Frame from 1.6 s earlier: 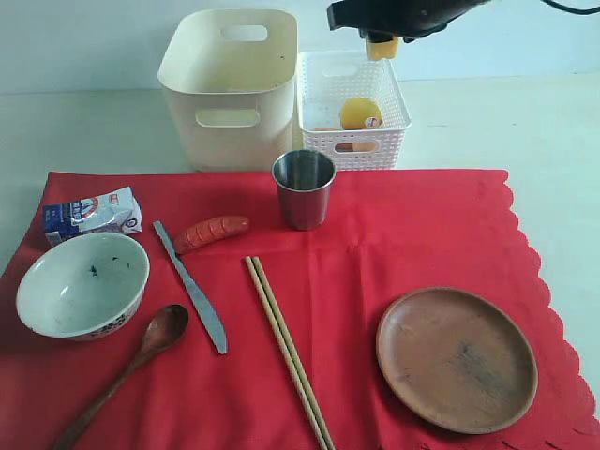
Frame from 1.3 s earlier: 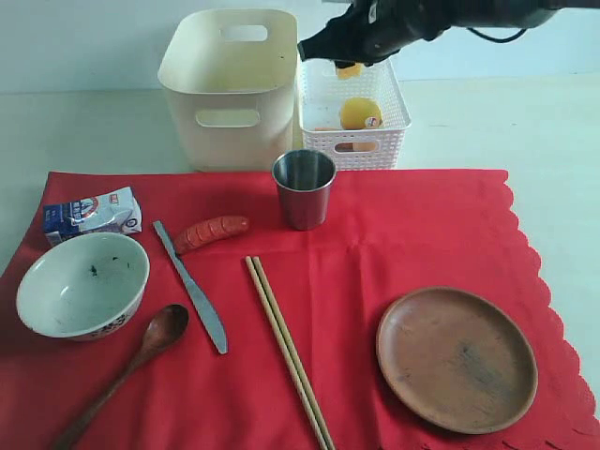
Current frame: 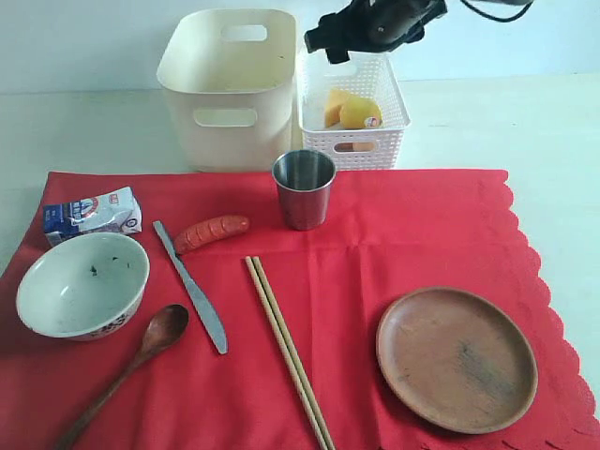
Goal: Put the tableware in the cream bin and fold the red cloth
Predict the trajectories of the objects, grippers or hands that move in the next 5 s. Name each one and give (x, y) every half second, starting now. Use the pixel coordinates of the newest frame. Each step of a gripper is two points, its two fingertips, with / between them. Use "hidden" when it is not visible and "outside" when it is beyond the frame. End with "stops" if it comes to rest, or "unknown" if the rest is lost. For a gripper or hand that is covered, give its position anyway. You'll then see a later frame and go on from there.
red sausage: (211, 233) (211, 233) (211, 233) (211, 233) (211, 233) (211, 233) (211, 233) (211, 233) (211, 233) (210, 230) (206, 217)
robot's right gripper: (332, 53)/(383, 39) (393, 9)/outside outside outside outside (272, 118)/(326, 101) (209, 249)/(238, 204) (185, 210)/(209, 169) (203, 228)/(217, 190) (220, 252)/(231, 216) (224, 238)/(230, 217)

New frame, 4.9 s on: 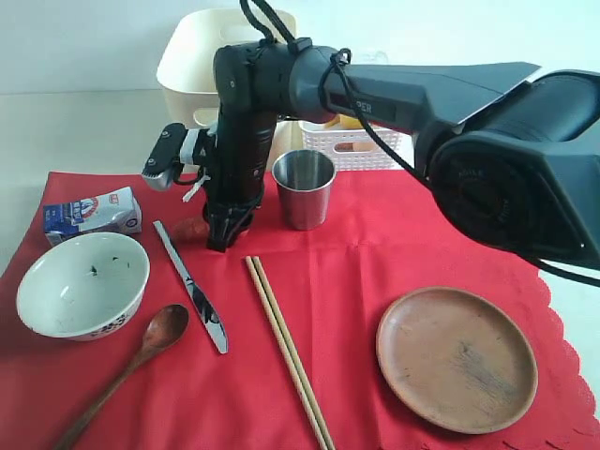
red sausage: (209, 228) (193, 172) (178, 117) hidden hidden hidden hidden (377, 59) (363, 98) (356, 136) (356, 136)
robot's right gripper: (224, 243)/(231, 222) (210, 193)/(217, 171) (189, 141)/(208, 122) (172, 78)/(198, 64) outside outside outside (369, 51)/(392, 45) (353, 108)/(375, 105) (340, 124)/(374, 122) (344, 55)/(386, 55)

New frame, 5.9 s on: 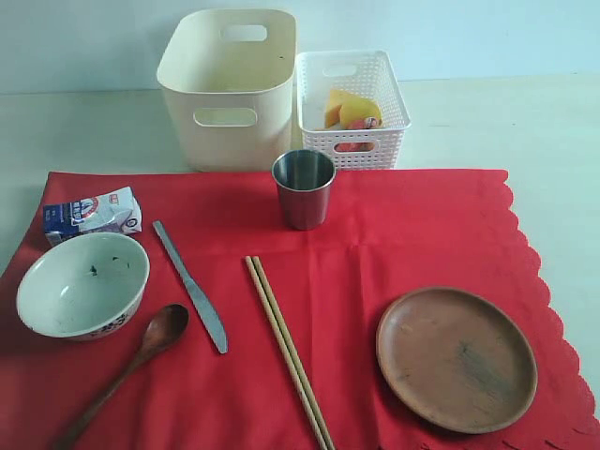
robot's left gripper: outside outside outside outside outside outside outside outside (21, 164)/(74, 180) (87, 184)/(130, 203) (101, 189)/(137, 213)

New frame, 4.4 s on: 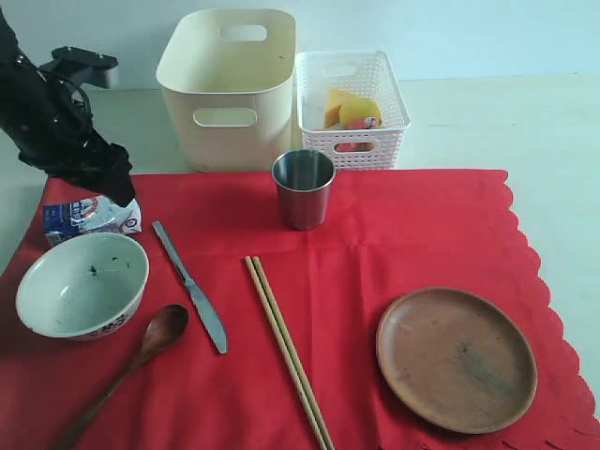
blue and white milk carton: (92, 217) (92, 217) (90, 218) (85, 215) (83, 181) (76, 132) (100, 98) (165, 60) (246, 42) (332, 38) (349, 84)
robot's left gripper: (81, 181)/(125, 200) (100, 185)/(136, 209) (106, 205)/(138, 231) (109, 207)/(135, 228) (87, 144)/(113, 169) (68, 78)/(99, 106) (85, 46)/(120, 67) (160, 3)/(195, 31) outside outside (348, 54)/(376, 83)

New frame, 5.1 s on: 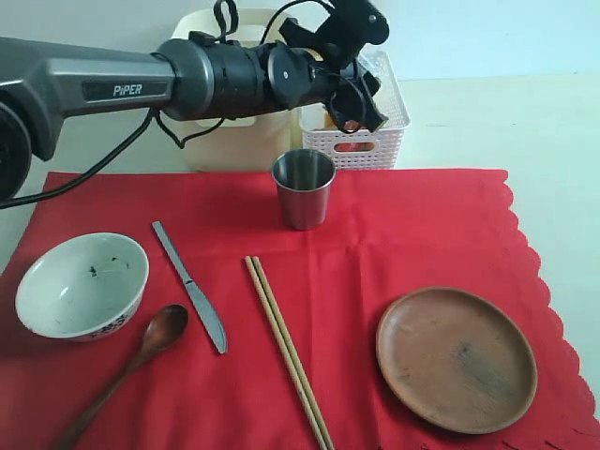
blue and white milk carton: (349, 96) (341, 103) (333, 110) stops
steel cup: (304, 188) (304, 188) (304, 188) (304, 188) (304, 188) (304, 188) (303, 189) (297, 193) (280, 169) (236, 107) (167, 27)
robot's left gripper: (348, 54)/(376, 83) (351, 19)/(387, 57) outside/(403, 20) (291, 64)/(330, 97) (247, 138)/(294, 157) (256, 159)/(304, 168) (253, 166)/(300, 176) (269, 190)/(276, 191) (260, 172)/(264, 173) (225, 87)/(229, 88) outside

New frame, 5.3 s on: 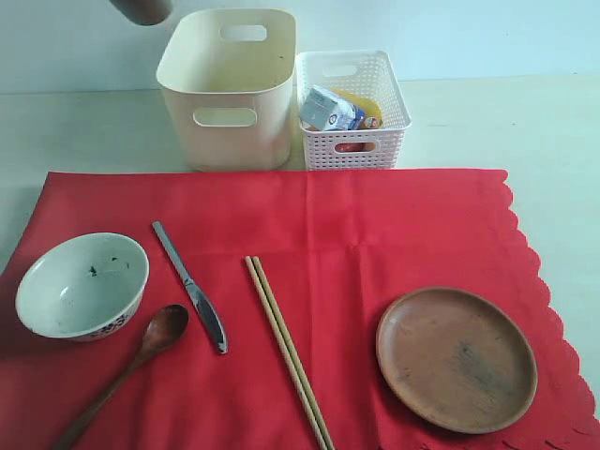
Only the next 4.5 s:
steel cup: (137, 1) (189, 29) (218, 70) (231, 100) (232, 110) stops
robot's left gripper: outside (164, 17)/(169, 18) (206, 68)/(210, 69) (198, 74)/(228, 77) (185, 40)/(217, 47) (171, 75)/(204, 78) (131, 98)/(167, 103) (54, 139)/(93, 143) (31, 216)/(71, 218) (32, 255)/(71, 259)

